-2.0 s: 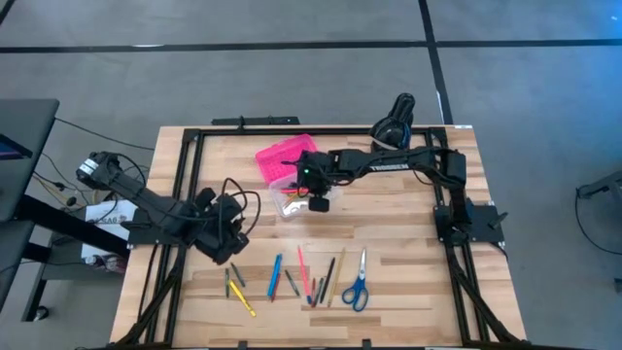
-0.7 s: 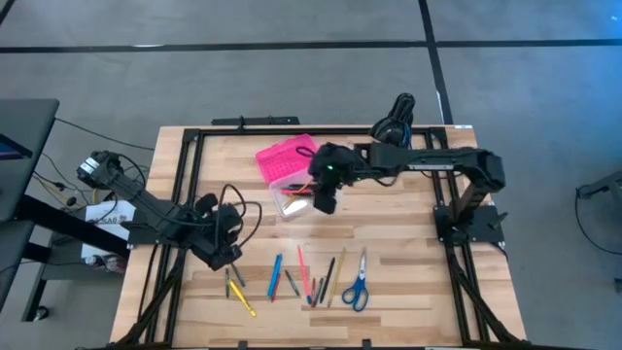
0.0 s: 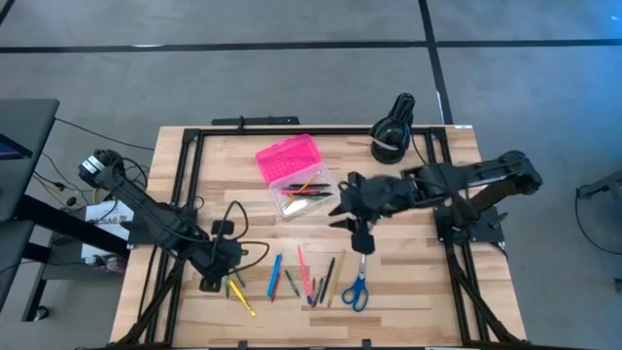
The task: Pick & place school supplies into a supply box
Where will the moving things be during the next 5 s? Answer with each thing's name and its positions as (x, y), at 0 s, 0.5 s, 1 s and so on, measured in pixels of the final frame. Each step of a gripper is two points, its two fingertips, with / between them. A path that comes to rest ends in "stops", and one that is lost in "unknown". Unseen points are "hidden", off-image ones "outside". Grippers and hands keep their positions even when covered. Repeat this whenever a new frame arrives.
green crayon: (237, 274) (237, 274) (237, 274) hidden hidden hidden hidden hidden (294, 182) (293, 184) (291, 189)
robot's left gripper: (235, 258)/(234, 266) (236, 264)/(233, 271) (240, 268)/(236, 275) (241, 271)/(237, 277) (246, 261)/(245, 264) (250, 248)/(250, 250) (254, 245)/(254, 246) (274, 231)/(274, 232) (294, 182)/(294, 182) (294, 185)/(294, 186) (291, 179)/(293, 183)
robot's right gripper: (330, 224)/(330, 215) (359, 222)/(361, 213) (387, 216)/(389, 206) (387, 216)/(389, 207) (387, 216)/(389, 207) (386, 216)/(389, 207) (385, 218)/(388, 209) (385, 218)/(388, 209) (385, 218)/(388, 209) (382, 211)/(386, 203) (382, 210)/(385, 202)

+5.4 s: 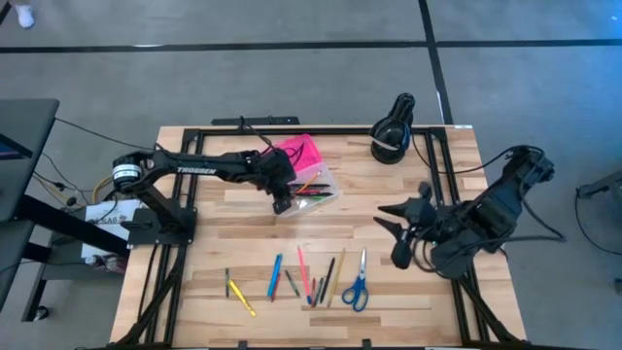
robot's left gripper: (292, 191)/(294, 198) (286, 200)/(287, 208) (280, 192)/(280, 200) (279, 194)/(280, 203) (276, 200)/(276, 209) (267, 195)/(266, 204) (264, 193)/(264, 202) stops
robot's right gripper: (374, 217)/(378, 209) (365, 233)/(369, 226) (358, 251)/(364, 245) (342, 268)/(349, 264) (336, 271)/(343, 270) (332, 282)/(339, 281) (332, 285)/(339, 284) (334, 282)/(341, 282) (335, 287)/(341, 287) (342, 286)/(343, 286) (342, 285)/(342, 285)

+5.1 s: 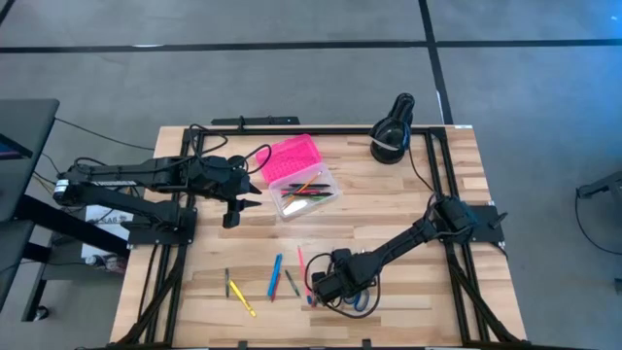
yellow pencil: (335, 277) (333, 275) (326, 264) (313, 241) (304, 212) (304, 188) (304, 184) stops
robot's left gripper: (262, 194)/(261, 203) (261, 194)/(261, 203) (261, 194)/(261, 203) (262, 193)/(262, 202) (261, 195)/(262, 203) (257, 194)/(260, 202) (255, 192)/(258, 200) (254, 190)/(257, 198) (254, 190)/(257, 198) (249, 202)/(251, 210) (241, 235)/(239, 244)
robot's right gripper: (342, 285)/(342, 285) (342, 283)/(342, 283) (340, 275)/(340, 275) (327, 244)/(327, 244) (322, 206)/(322, 206) (302, 187)/(302, 187) (308, 183)/(308, 183) (313, 185)/(313, 185) (311, 186)/(311, 183) (307, 188)/(308, 183) (306, 194)/(306, 189)

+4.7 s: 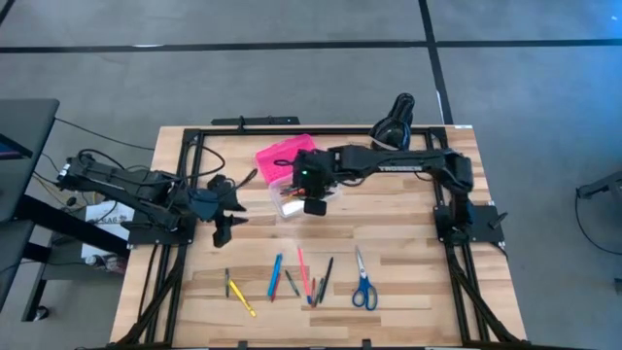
yellow marker: (242, 297) (242, 297) (242, 297) (242, 297) (242, 297) (243, 295) (246, 287) (246, 269) (255, 237) (275, 207) (294, 191)
dark gray crayon: (227, 283) (227, 283) (227, 283) hidden hidden hidden (214, 285) stops
robot's left gripper: (246, 212)/(247, 221) (237, 247)/(235, 255) (240, 271)/(237, 280) (245, 292)/(240, 300) (244, 296)/(239, 303) (243, 287)/(240, 293) (245, 279)/(245, 281) (249, 266)/(249, 267) (257, 237)/(257, 238) (285, 199)/(285, 200) (297, 188)/(297, 189)
robot's right gripper: (305, 191)/(305, 185) (308, 197)/(309, 192) (326, 205)/(326, 199) (348, 213)/(347, 206) (366, 222)/(366, 215) (375, 225)/(376, 217) (376, 224)/(377, 217) (376, 224)/(377, 217) (376, 225)/(376, 217) (372, 225)/(373, 218) (371, 222)/(372, 215)

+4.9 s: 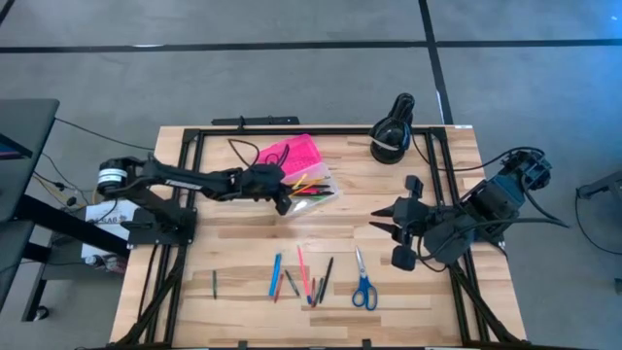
yellow marker: (292, 189) (302, 199) (308, 204) stops
dark green pencil: (327, 280) (327, 280) (327, 280) (327, 280) (327, 280) (327, 280) (327, 280) (328, 279) (330, 277) (331, 275) (336, 271)
robot's left gripper: (294, 189)/(295, 190) (300, 181)/(303, 185) (296, 193)/(299, 200) (289, 208)/(289, 215) (274, 198)/(275, 205) (268, 208)/(269, 215) (265, 215)/(266, 223) (264, 216)/(265, 223) (262, 216)/(264, 223) (262, 213)/(264, 221) (263, 211)/(265, 218)
robot's right gripper: (371, 223)/(372, 215) (371, 222)/(372, 215) (372, 219)/(374, 212) (366, 228)/(369, 223) (338, 250)/(338, 244) (328, 265)/(327, 259) (327, 281)/(325, 276) (327, 278)/(325, 273) (330, 276)/(327, 272) (337, 274)/(335, 269) (345, 272)/(344, 267)

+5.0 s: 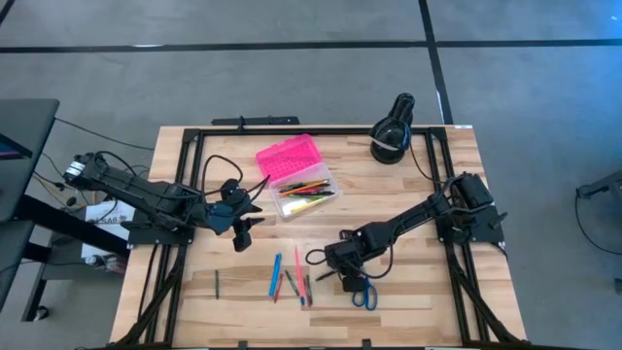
robot's right gripper: (345, 272)/(345, 267) (349, 268)/(349, 265) (348, 267)/(349, 264) (343, 268)/(346, 262) (341, 261)/(344, 255) (343, 256)/(345, 252) (344, 254)/(344, 253) (344, 255)/(344, 254) (343, 257)/(344, 255) (343, 257)/(344, 256) (333, 249)/(333, 248)

